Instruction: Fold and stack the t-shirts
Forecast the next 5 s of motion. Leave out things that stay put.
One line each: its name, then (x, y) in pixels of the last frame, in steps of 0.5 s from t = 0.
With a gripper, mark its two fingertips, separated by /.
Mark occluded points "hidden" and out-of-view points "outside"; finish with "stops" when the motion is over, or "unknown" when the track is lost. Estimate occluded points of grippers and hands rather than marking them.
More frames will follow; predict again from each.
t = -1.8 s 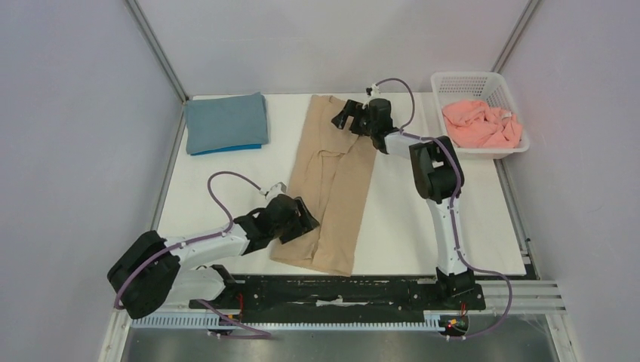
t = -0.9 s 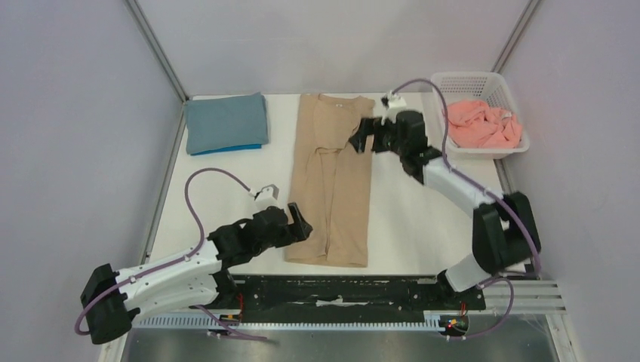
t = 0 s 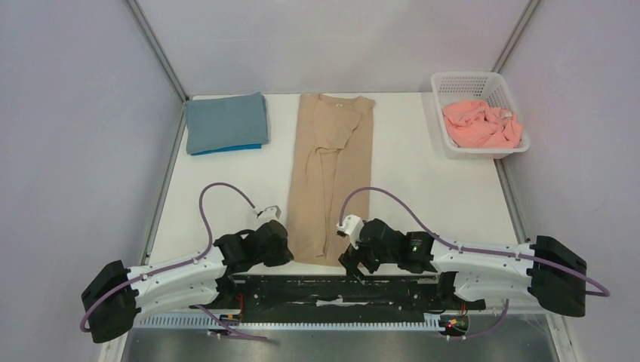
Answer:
tan t-shirt: (330, 182) (331, 183) (334, 188) (337, 175) (338, 162) (338, 155) (338, 152) stops
robot's left gripper: (291, 256)/(291, 256) (291, 256)/(291, 256) (293, 266)/(293, 266) (302, 242)/(302, 242) (302, 190)/(302, 190) (311, 158)/(311, 158) (314, 152)/(314, 152) (304, 148)/(322, 140) (286, 191)/(304, 185) (297, 189)/(304, 187) (304, 187)/(304, 187)
robot's right gripper: (347, 273)/(361, 250) (356, 267)/(361, 257) (362, 277)/(362, 277) (359, 246)/(359, 245) (364, 200)/(364, 200) (370, 175)/(370, 174) (371, 162)/(371, 162) (362, 158)/(388, 150) (368, 193)/(391, 192) (368, 199)/(389, 199) (363, 204)/(375, 203)

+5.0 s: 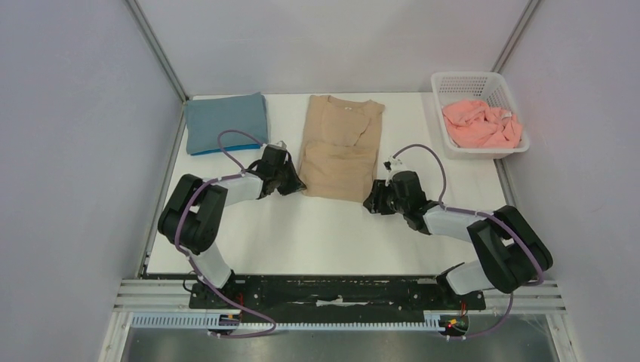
tan t-shirt: (340, 148) (340, 157) (323, 189) (315, 187) (315, 182) (315, 178) (313, 175) (312, 172) (310, 170) (309, 168) (313, 166)
robot's left gripper: (305, 187)/(305, 187) (300, 198)/(300, 198) (289, 226)/(289, 226) (279, 214)/(279, 214) (279, 180)/(279, 180) (276, 158)/(276, 158) (273, 158)/(278, 154) (269, 152)/(286, 141) (263, 160)/(282, 149) (269, 176)/(287, 169) (276, 168)/(288, 163)
robot's right gripper: (364, 203)/(374, 202) (370, 210)/(371, 210) (369, 239)/(369, 239) (365, 214)/(365, 214) (365, 169)/(366, 169) (359, 148)/(359, 148) (348, 147)/(349, 147) (337, 142)/(361, 138) (341, 182)/(365, 176) (346, 189)/(370, 182) (351, 186)/(376, 179)

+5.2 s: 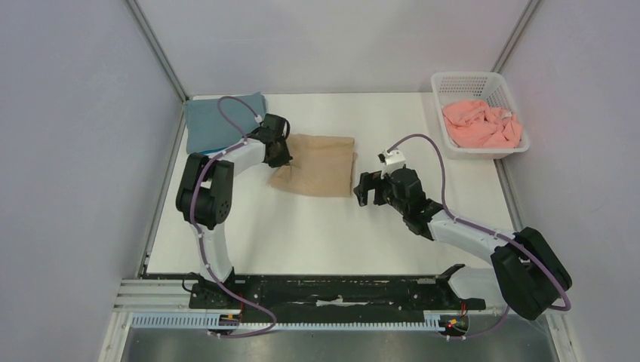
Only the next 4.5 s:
tan t-shirt: (316, 166) (315, 160) (299, 137) (269, 115) (258, 101) (249, 101) (236, 113) (230, 116) stops
robot's left gripper: (287, 164)/(287, 164) (284, 148)/(284, 148) (273, 118)/(273, 118) (251, 95)/(251, 95) (246, 67)/(246, 67) (228, 78)/(228, 78) (204, 103)/(204, 103) (186, 116)/(203, 108) (236, 110)/(256, 99) (260, 191)/(281, 186)
robot's right gripper: (355, 189)/(380, 182) (366, 190)/(392, 181) (371, 188)/(397, 180) (374, 190)/(401, 182) (374, 191)/(401, 183) (375, 192)/(401, 184) (374, 195)/(401, 187) (373, 193)/(400, 186) (379, 191)/(407, 186) (391, 203)/(418, 202)

